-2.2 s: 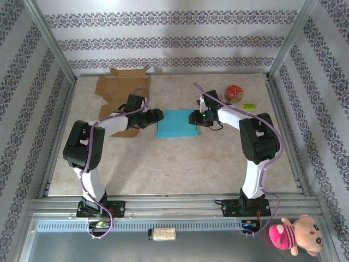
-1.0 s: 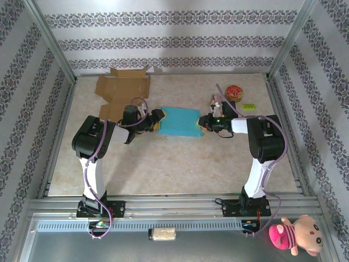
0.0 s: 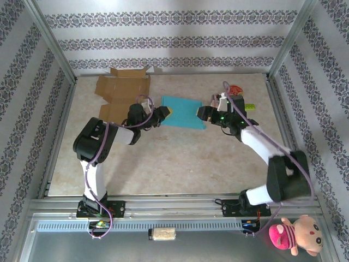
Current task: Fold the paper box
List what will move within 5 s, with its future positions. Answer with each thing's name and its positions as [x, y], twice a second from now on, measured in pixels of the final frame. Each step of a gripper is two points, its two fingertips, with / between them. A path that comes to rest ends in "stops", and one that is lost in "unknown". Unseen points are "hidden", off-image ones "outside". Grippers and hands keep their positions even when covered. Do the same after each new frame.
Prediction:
blue paper box: [182, 112] [180, 104] [178, 103] [178, 109] [179, 122] [179, 133] [179, 133] [179, 136] [178, 151] [178, 157] [177, 157]
robot's left gripper: [171, 114]/[172, 111] [168, 105]/[170, 102] [167, 105]/[169, 102] [168, 107]/[170, 102] [142, 93]/[152, 91] [128, 104]/[142, 109] [133, 109]/[146, 114] [139, 114]/[150, 117] [152, 121]/[163, 127] [152, 138]/[165, 140] [151, 147]/[164, 144]
robot's right gripper: [198, 112]/[207, 115] [175, 135]/[185, 117] [179, 121]/[185, 106] [182, 113]/[184, 107] [181, 120]/[183, 114] [183, 137]/[183, 130] [180, 131]/[182, 119] [198, 117]/[207, 115] [197, 134]/[209, 131] [188, 152]/[202, 150] [187, 152]/[198, 154]

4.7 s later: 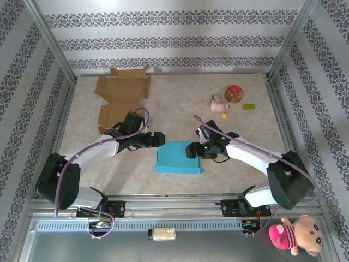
blue paper box: [178, 157] [176, 157] [177, 152] [177, 149] [177, 141] [174, 132] [168, 125] [171, 119] [177, 108] [178, 125] [179, 129]
robot's left gripper: [152, 143]/[164, 141] [149, 147]/[161, 142] [152, 149]/[162, 143] [160, 149]/[166, 142] [168, 141]/[170, 139] [161, 127]/[163, 124] [159, 125]/[161, 122] [159, 122]/[160, 118] [125, 96]/[139, 92] [123, 111]/[141, 121] [127, 116]/[144, 124]
robot's right gripper: [188, 154]/[201, 155] [188, 153]/[197, 154] [193, 150]/[196, 151] [194, 147]/[196, 149] [195, 142]/[201, 147] [181, 153]/[193, 133] [171, 143]/[176, 126] [170, 129]/[173, 122] [179, 115]/[182, 107] [180, 130]/[179, 123] [180, 130]/[179, 121]

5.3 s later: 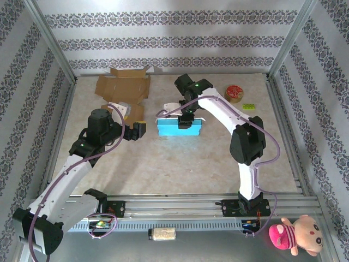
robot's left gripper: [128, 116]/[145, 123] [131, 118]/[147, 124] [142, 111]/[153, 113] [147, 116]/[159, 118] [147, 116]/[159, 119] [150, 119]/[159, 121] [152, 117]/[156, 118] stops
robot's right gripper: [180, 126]/[179, 116] [179, 125]/[178, 113] [192, 109]/[203, 103] [201, 118]/[208, 117] [200, 119]/[204, 117] [199, 119]/[202, 118] [199, 119]/[201, 119] [199, 118]/[202, 118] [197, 119]/[200, 119] [197, 116]/[199, 117] [196, 116]/[198, 117]

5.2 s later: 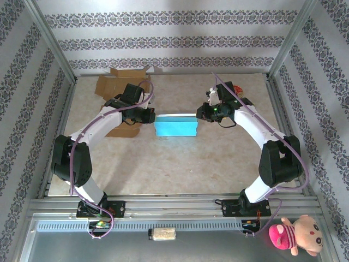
robot's right gripper: [196, 116]/[198, 117] [196, 118]/[198, 119] [196, 118]/[197, 118] [196, 119]/[197, 120] [198, 122]/[200, 123] [199, 123]/[201, 124] [198, 124]/[200, 124] [196, 123]/[202, 124] [197, 115]/[204, 116] [196, 116]/[201, 116] [197, 119]/[200, 119]

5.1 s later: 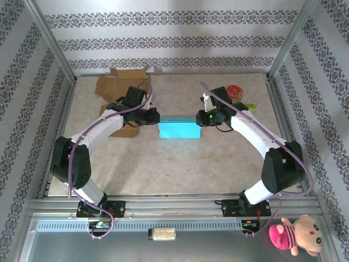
blue paper box: [180, 128] [180, 128] [180, 128] [179, 139] [179, 142] [180, 127] [179, 93] stops
brown unfolded cardboard box: [123, 102] [123, 102] [123, 102] [123, 102] [123, 102] [123, 102] [123, 102] [123, 102] [122, 102] [117, 102] [116, 102]
robot's left gripper: [158, 120]/[159, 120] [156, 122]/[160, 122] [157, 120]/[163, 119] [153, 146]/[160, 145] [155, 148]/[166, 146] [161, 126]/[168, 124] [160, 95]/[170, 92] [128, 94]/[146, 90] [111, 134]/[129, 128] [110, 136]/[128, 130] [108, 129]/[127, 124]
robot's right gripper: [198, 121]/[200, 121] [197, 120]/[202, 120] [199, 122]/[205, 122] [201, 152]/[209, 151] [194, 149]/[205, 153] [192, 131]/[198, 134] [188, 93]/[197, 98] [164, 90]/[177, 94] [134, 107]/[147, 109] [133, 112]/[137, 113] [161, 123]/[164, 123]

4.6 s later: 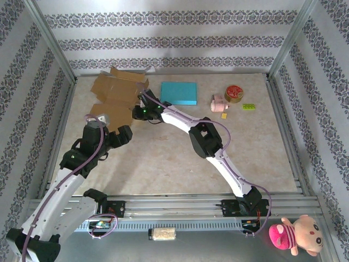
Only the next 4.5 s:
brown unfolded cardboard box: [116, 102] [116, 102] [115, 102] [112, 102] [127, 112] [143, 124] [157, 134] [163, 138] [164, 139] [168, 138]
robot's left gripper: [110, 136]/[128, 130] [108, 127]/[127, 123] [124, 116]/[138, 120] [126, 116]/[128, 118] [132, 120]/[132, 120] [165, 143]/[165, 143] [172, 125]/[185, 127] [131, 108]/[143, 107] [142, 111]/[143, 111] [148, 107]/[148, 107]
robot's right gripper: [135, 115]/[136, 115] [162, 120]/[166, 120] [162, 120]/[174, 120] [171, 121]/[183, 122] [181, 111]/[193, 113] [202, 105]/[215, 110] [205, 117]/[218, 122] [189, 121]/[195, 122] [194, 119]/[199, 121] [196, 99]/[210, 94]

